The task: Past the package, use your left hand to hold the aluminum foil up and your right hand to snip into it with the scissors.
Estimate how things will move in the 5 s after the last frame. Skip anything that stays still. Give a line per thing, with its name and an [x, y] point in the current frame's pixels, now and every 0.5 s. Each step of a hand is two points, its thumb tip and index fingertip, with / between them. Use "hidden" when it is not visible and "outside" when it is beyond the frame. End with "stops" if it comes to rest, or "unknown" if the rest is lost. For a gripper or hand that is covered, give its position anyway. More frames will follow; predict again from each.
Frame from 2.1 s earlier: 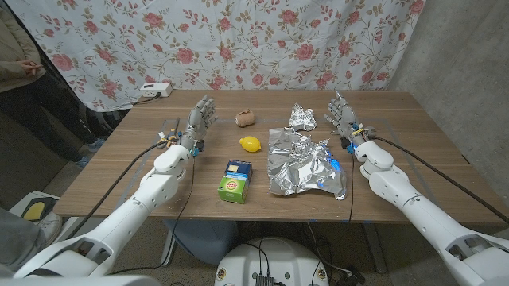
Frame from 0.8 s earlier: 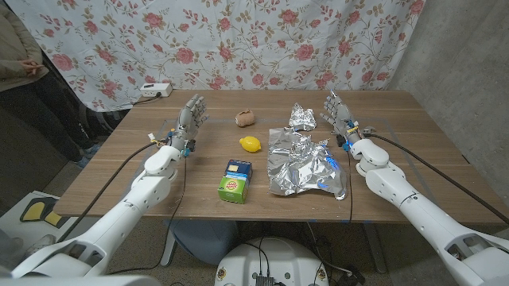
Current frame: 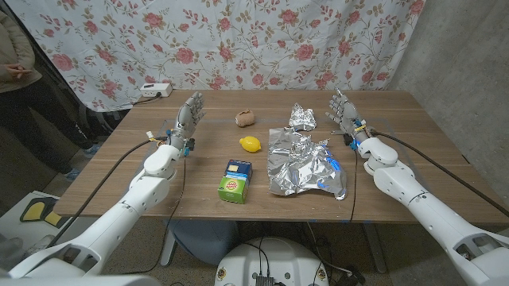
left robot hand: [191, 100]/[197, 92] [188, 100]/[195, 93] [184, 99]/[190, 91] [181, 96]/[185, 91] [179, 95]/[177, 90] [177, 94]/[169, 90] [174, 94]/[162, 92] [172, 96]/[160, 93] [172, 98]/[159, 95] stops

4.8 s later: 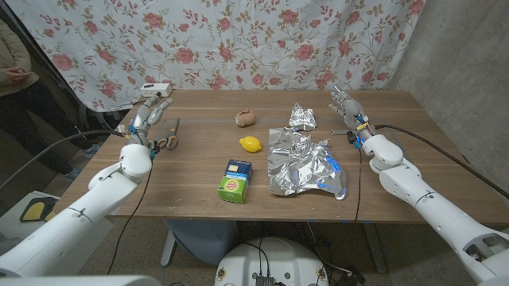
left robot hand: [172, 100]/[157, 97] [171, 102]/[155, 98] [170, 103]/[153, 98] [170, 103]/[151, 97] [169, 104]/[148, 96] [168, 105]/[147, 96] [168, 106]/[146, 95] [169, 108]/[146, 95] [170, 109]/[147, 96] stops

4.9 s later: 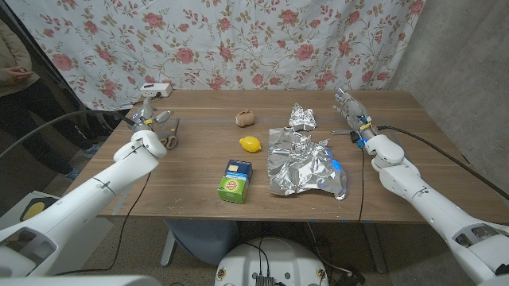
left robot hand: [172, 112]/[148, 98] [171, 114]/[147, 99] [171, 116]/[146, 101] [171, 117]/[147, 102] [171, 118]/[147, 104] [171, 119]/[147, 105] [171, 120]/[147, 107] [172, 121]/[146, 109] [172, 122]/[146, 110] [173, 122]/[147, 111] [174, 123]/[150, 112]

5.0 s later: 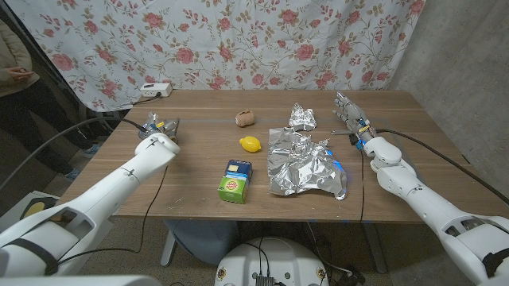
left robot hand: [174, 123]/[150, 112] [176, 125]/[153, 113] [177, 126]/[154, 114] [177, 127]/[154, 114] [178, 128]/[155, 116] [179, 130]/[157, 117] [179, 131]/[157, 118] stops

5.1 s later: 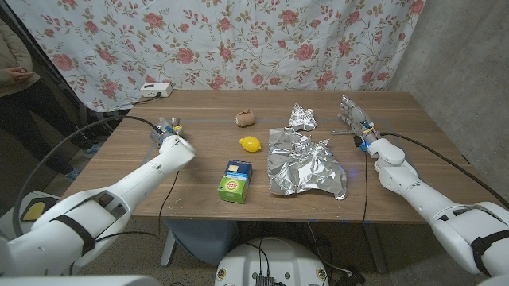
scissors with grey and orange handles: [169, 136] [169, 136] [170, 136] [172, 136] [173, 136] [172, 134] [172, 130] [172, 123] [176, 117] [183, 113] [191, 108]
left robot hand: [177, 133]/[161, 118] [177, 133]/[162, 119] [177, 133]/[164, 118] [178, 132]/[165, 117] [178, 132]/[166, 117] [178, 130]/[165, 114] [178, 126]/[163, 110] [180, 119]/[164, 102] [184, 113]/[167, 94] [190, 108]/[177, 89] [199, 103]/[185, 84]
right robot hand: [338, 115]/[344, 96] [338, 115]/[344, 95] [338, 115]/[344, 95] [338, 114]/[343, 95] [338, 114]/[343, 95] [338, 114]/[344, 94] [339, 114]/[345, 94] [340, 113]/[346, 93] [343, 112]/[348, 92] [346, 111]/[351, 91] [348, 111]/[352, 91]

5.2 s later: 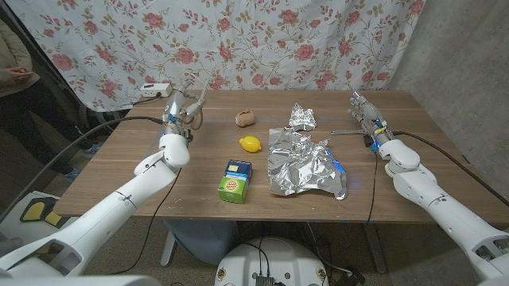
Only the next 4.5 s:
scissors with grey and orange handles: [194, 106] [202, 104] [209, 102] [216, 101] [222, 99] [228, 95] [235, 93] [241, 92] [245, 90] [249, 88]
left robot hand: [203, 101]/[188, 83] [209, 98]/[196, 80] [216, 97]/[204, 78] [223, 95]/[212, 76] [228, 93]/[216, 74] [231, 87]/[220, 71] [238, 86]/[228, 69] [243, 84]/[234, 68] [247, 82]/[238, 67] [251, 81]/[242, 65]
right robot hand: [348, 110]/[353, 91] [349, 110]/[355, 91] [350, 109]/[355, 90] [351, 108]/[355, 90] [349, 106]/[352, 90] [348, 106]/[348, 90] [346, 107]/[344, 91] [343, 107]/[340, 93] [338, 106]/[334, 96] [333, 106]/[328, 99]

